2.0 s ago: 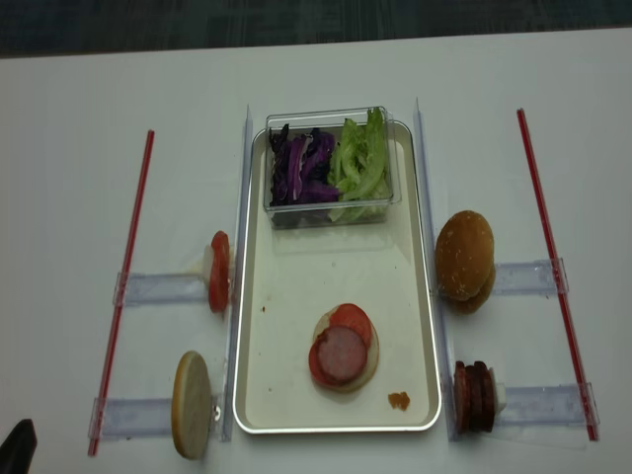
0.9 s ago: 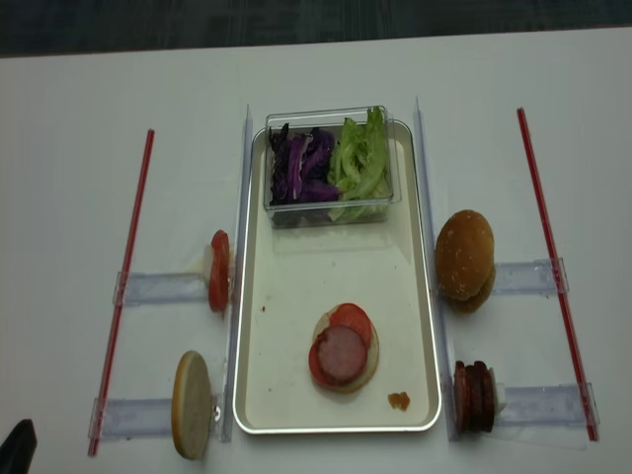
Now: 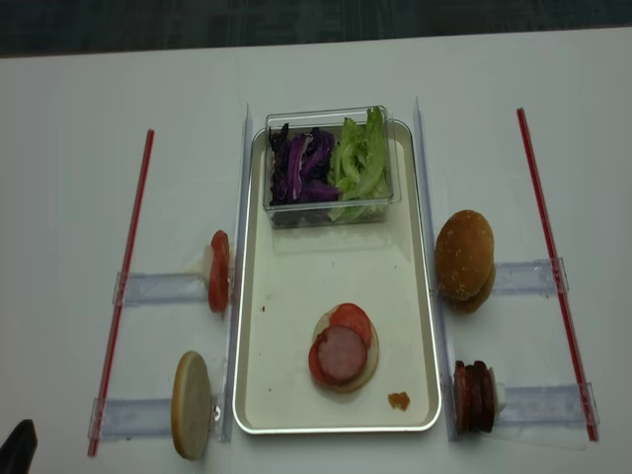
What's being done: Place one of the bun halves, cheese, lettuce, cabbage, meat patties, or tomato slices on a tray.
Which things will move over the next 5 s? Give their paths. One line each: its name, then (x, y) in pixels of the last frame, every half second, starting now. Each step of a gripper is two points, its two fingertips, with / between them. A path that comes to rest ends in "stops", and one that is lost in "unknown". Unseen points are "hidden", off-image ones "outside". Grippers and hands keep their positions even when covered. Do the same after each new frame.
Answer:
black robot gripper: outside outside outside outside outside (3, 318)/(43, 313) (33, 262)/(75, 249) (46, 220)/(92, 217) (56, 197)/(107, 193) (70, 175)/(116, 172) (84, 149)/(127, 146)

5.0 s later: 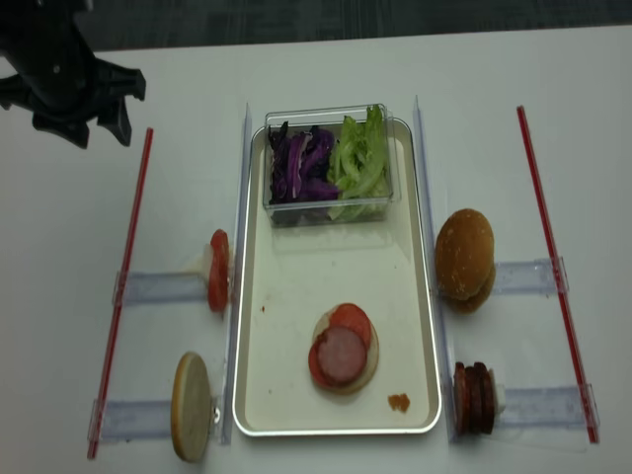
black robot gripper: (85, 147)/(127, 144) (97, 146)/(138, 143) (108, 148)/(147, 145) (131, 151)/(169, 149) (176, 151)/(213, 152) (216, 147)/(253, 149) (244, 140)/(281, 140) (278, 149)/(311, 147) (281, 163)/(313, 161) (284, 168)/(311, 166) (287, 169)/(305, 168)

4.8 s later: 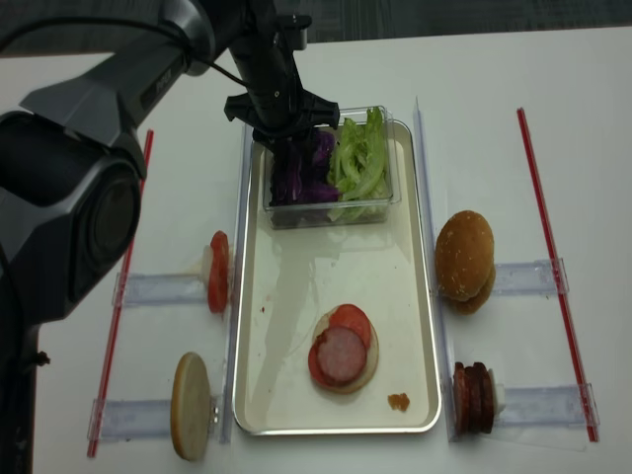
purple cabbage strip: (296, 167) (296, 168) (296, 168) (295, 167) (294, 169) (297, 146) (300, 117) (293, 126) (286, 150) (286, 182) (268, 234)
black robot gripper: (285, 169)/(307, 167) (289, 170)/(301, 169) (289, 169)/(299, 168) (289, 167)/(298, 166) (290, 169)/(299, 168) (296, 143)/(303, 142) (298, 112)/(305, 111) (292, 121)/(299, 121) (288, 143)/(295, 144) (289, 174)/(296, 176) (268, 226)/(275, 229)

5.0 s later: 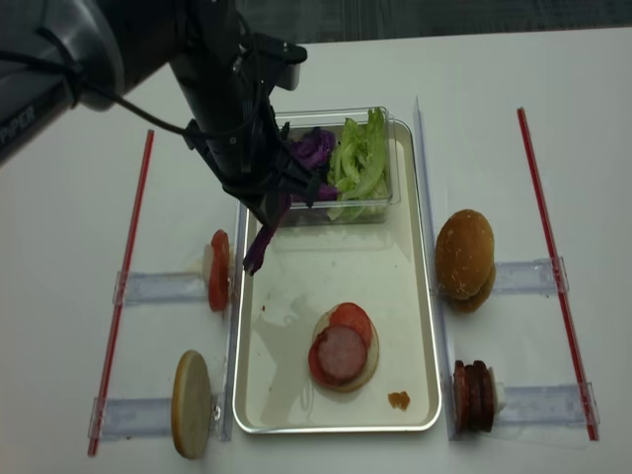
purple cabbage strip: (268, 234) (286, 283) (303, 319) (316, 316) (331, 320) (342, 336) (342, 345) (343, 341) (342, 345) (341, 348) (340, 350)
black robot gripper: (268, 226)/(275, 229) (284, 274)/(291, 278) (301, 310)/(308, 315) (316, 310)/(321, 315) (329, 316)/(334, 322) (339, 332)/(342, 340) (338, 341)/(340, 349) (338, 338)/(340, 346) (338, 342)/(340, 350) stops

